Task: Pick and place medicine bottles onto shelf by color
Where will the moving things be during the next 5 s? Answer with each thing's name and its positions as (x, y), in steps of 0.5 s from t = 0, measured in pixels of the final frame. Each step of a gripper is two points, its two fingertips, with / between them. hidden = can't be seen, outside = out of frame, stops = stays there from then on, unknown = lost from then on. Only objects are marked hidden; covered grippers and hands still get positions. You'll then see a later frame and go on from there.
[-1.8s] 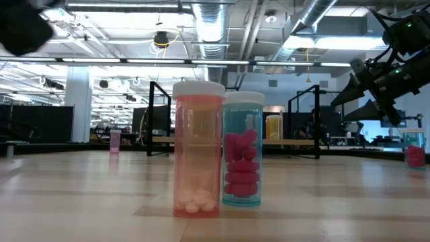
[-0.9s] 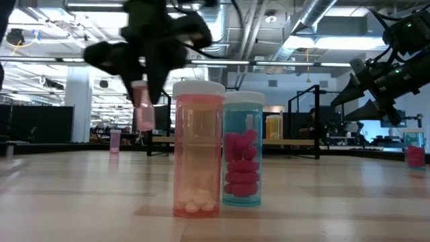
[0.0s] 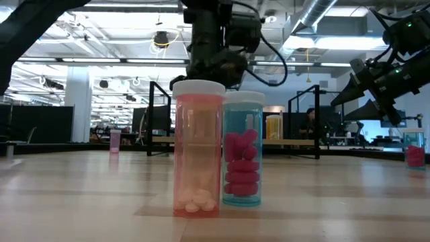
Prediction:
robot's left gripper: (199, 122)/(205, 121) (193, 133)/(198, 133) (191, 141)/(196, 141) (191, 144)/(197, 145) (191, 144)/(202, 145) (195, 114)/(215, 116) (196, 98)/(222, 93) (185, 109)/(210, 99) (186, 126)/(210, 120) (191, 137)/(215, 135) (194, 136)/(212, 135)

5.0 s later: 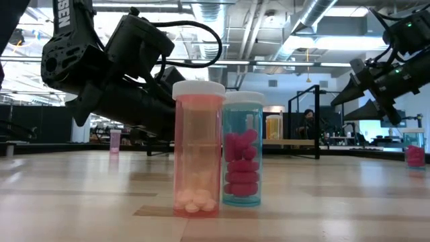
robot's left gripper: (194, 136)/(212, 135) (201, 140)/(210, 140) (202, 142)/(209, 142) (210, 129)/(217, 128) (216, 111)/(222, 110) (213, 118)/(219, 117) (208, 124)/(213, 123) (205, 126)/(211, 125) (204, 126)/(215, 124) (210, 120)/(223, 118) (218, 111)/(231, 110)

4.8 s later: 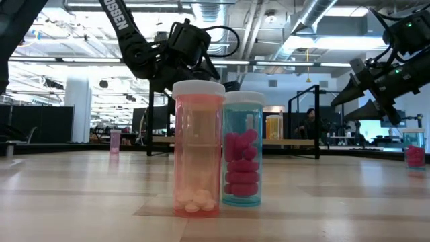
robot's left gripper: (215, 114)/(228, 112) (222, 105)/(235, 105) (221, 99)/(233, 97) (205, 103)/(218, 100) (203, 103)/(216, 100) (205, 117)/(218, 115) (206, 124)/(219, 123) (205, 125)/(218, 125) (208, 125)/(215, 125) (208, 120)/(215, 120) (204, 124)/(211, 124)

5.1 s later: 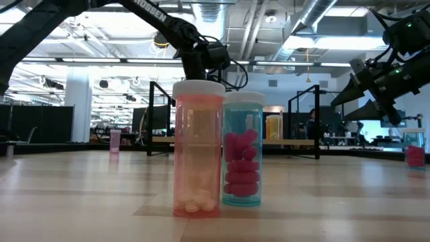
robot's left gripper: (204, 127)/(210, 127) (201, 127)/(207, 128) (201, 128)/(208, 128) (202, 116)/(214, 116) (189, 78)/(201, 77) (145, 67)/(156, 67) (94, 93)/(112, 94) (96, 111)/(107, 111) (110, 129)/(118, 129) (113, 132)/(121, 131) (107, 131)/(116, 132)

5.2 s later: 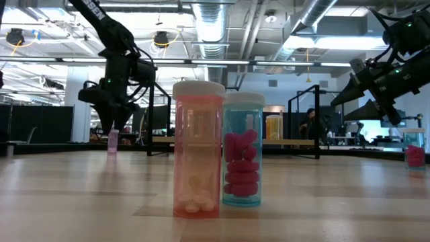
lilac-pink medicine bottle: (113, 141) (113, 141) (114, 136) (136, 97) (160, 72) (182, 77) hidden hidden hidden hidden hidden
robot's left gripper: (106, 135)/(115, 136) (107, 137)/(115, 138) (110, 132)/(116, 132) (129, 94)/(135, 94) (156, 70)/(162, 68) (178, 76)/(185, 74) (195, 89)/(202, 87) (195, 108)/(203, 107) (190, 117)/(198, 117) (186, 122)/(194, 122) (186, 122)/(194, 122)

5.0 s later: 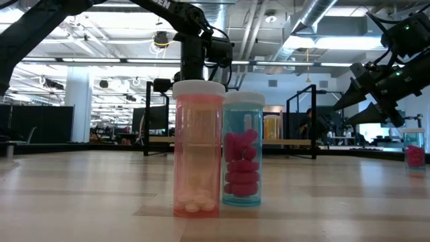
pink bottle with white pills: (198, 149) (198, 149) (198, 149) (198, 149) (198, 149) (198, 149) (198, 149) (198, 149) (198, 149) (198, 149) (185, 148)
robot's left gripper: (186, 122)/(194, 122) (185, 119)/(201, 119) (188, 93)/(211, 92) (200, 72)/(231, 68) (162, 67)/(206, 57) (136, 31)/outside (91, 76)/(182, 23) (141, 80)/(243, 36) (128, 143)/(237, 119) (141, 151)/(242, 131) (152, 148)/(214, 138)

